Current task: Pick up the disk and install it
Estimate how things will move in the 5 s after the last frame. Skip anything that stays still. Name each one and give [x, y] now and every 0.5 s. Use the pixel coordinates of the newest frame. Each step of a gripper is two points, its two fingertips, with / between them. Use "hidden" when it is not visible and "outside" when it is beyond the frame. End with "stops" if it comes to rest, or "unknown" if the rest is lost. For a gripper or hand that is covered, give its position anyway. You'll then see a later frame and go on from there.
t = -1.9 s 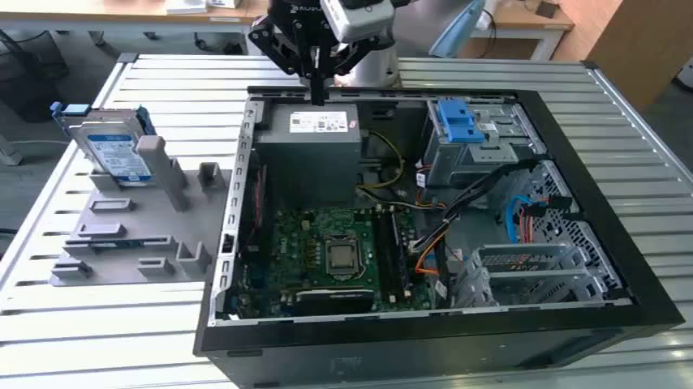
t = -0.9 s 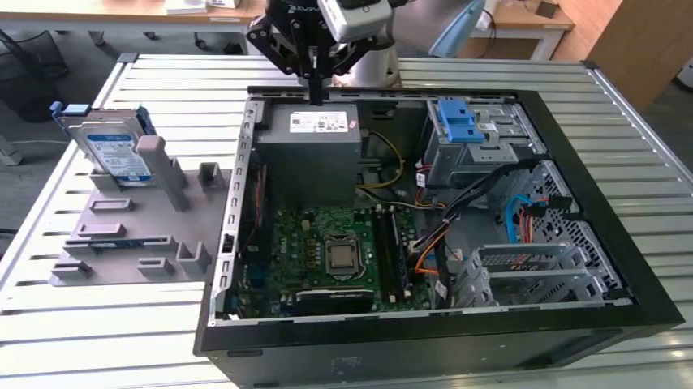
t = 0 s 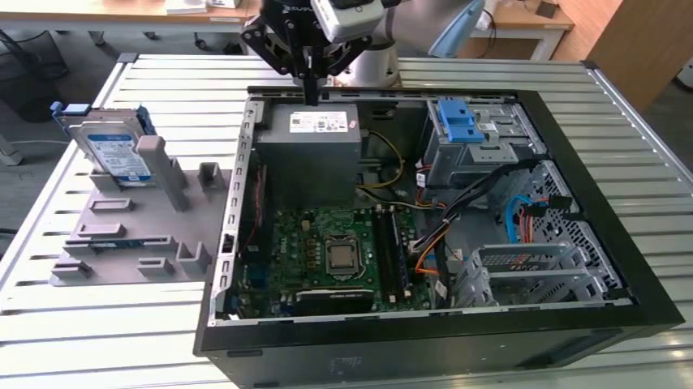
gripper: [313, 102]/[313, 102] [311, 102]/[310, 102] [309, 102]/[308, 102] [306, 102]/[306, 102] [303, 103]/[303, 103] [300, 103]/[300, 103] [298, 103]/[297, 103] [295, 103]/[295, 103] stops

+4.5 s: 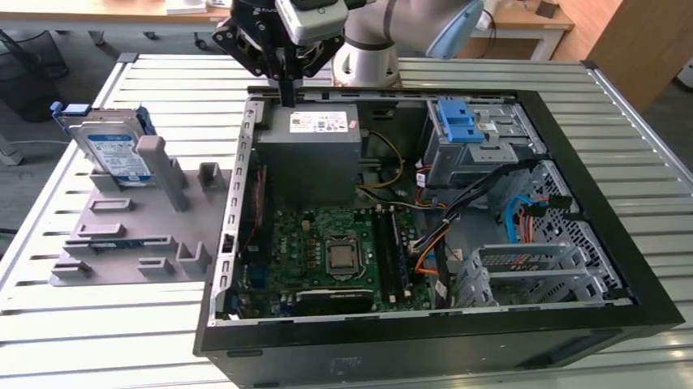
gripper: [291, 103]/[290, 103] [290, 103]/[290, 103] [288, 103]/[288, 103] [286, 103]/[286, 103] [284, 103]/[283, 103] [282, 103]/[282, 103] [279, 103]/[279, 103] [275, 104]/[275, 104] [271, 104]/[270, 104] [264, 105]/[264, 105] [260, 105]/[260, 105]

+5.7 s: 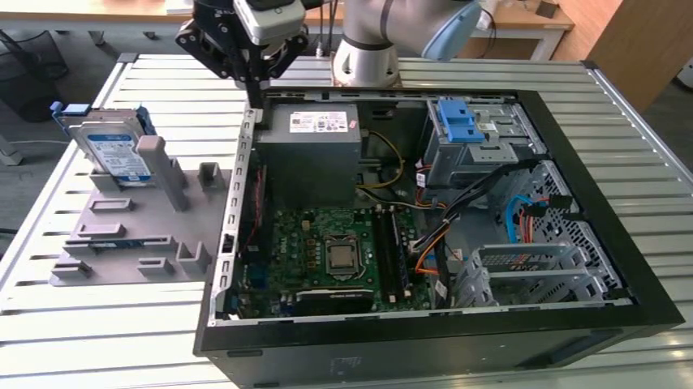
gripper: [259, 105]/[259, 105] [257, 105]/[257, 105] [255, 105]/[255, 105] [253, 105]/[253, 105] [251, 105]/[251, 105] [249, 105]/[249, 105] [247, 105]/[247, 105] [246, 105]/[245, 105] stops

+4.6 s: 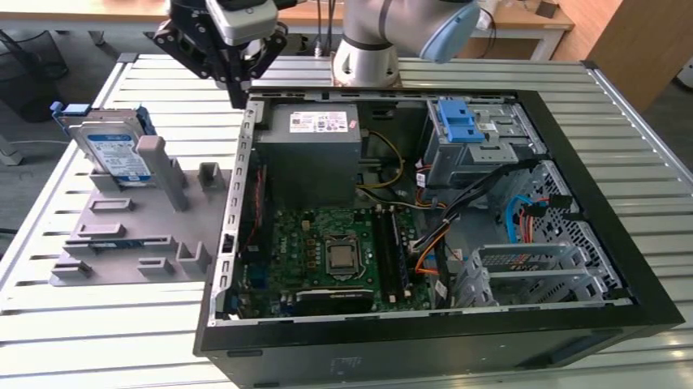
gripper: [242, 106]/[241, 106] [240, 106]/[240, 106] [239, 106]/[238, 106] [237, 106]/[236, 106] [235, 106]/[235, 106] [233, 106]/[233, 106] [231, 106]/[231, 106] [228, 105]/[227, 105] [223, 104]/[223, 104] [218, 103]/[218, 103] [214, 103]/[213, 103]

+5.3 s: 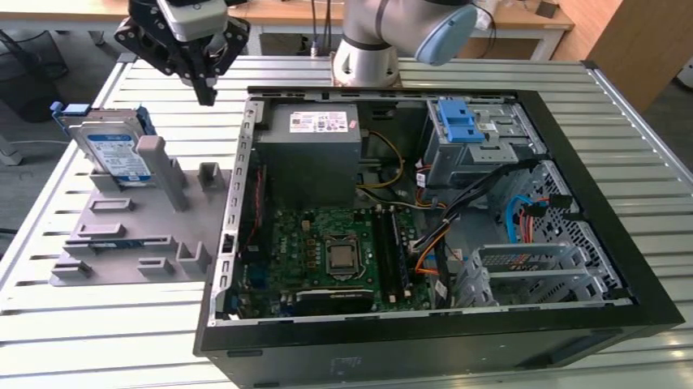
gripper: [210, 102]/[210, 102] [206, 102]/[205, 102] [201, 101]/[201, 101] [196, 100]/[196, 100] [190, 98]/[190, 98] [184, 96]/[183, 96] [172, 96]/[171, 96] [166, 96]/[166, 96] [153, 95]/[153, 95] [141, 94]/[140, 94] [132, 92]/[131, 92]

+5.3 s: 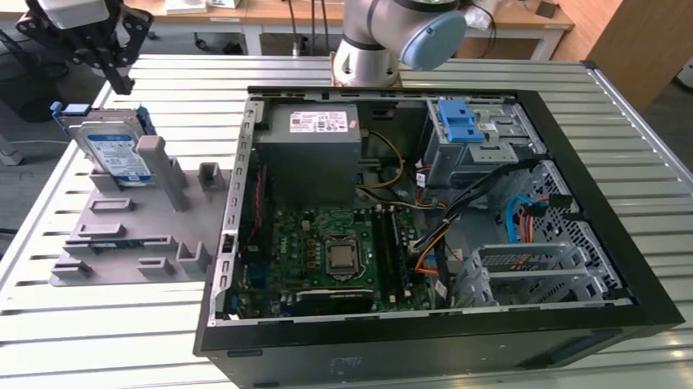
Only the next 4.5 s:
gripper: [125, 92]/[125, 92] [111, 91]/[110, 91] [98, 91]/[98, 91] [86, 91]/[86, 91] [72, 91]/[72, 91] [65, 91]/[65, 91] stops

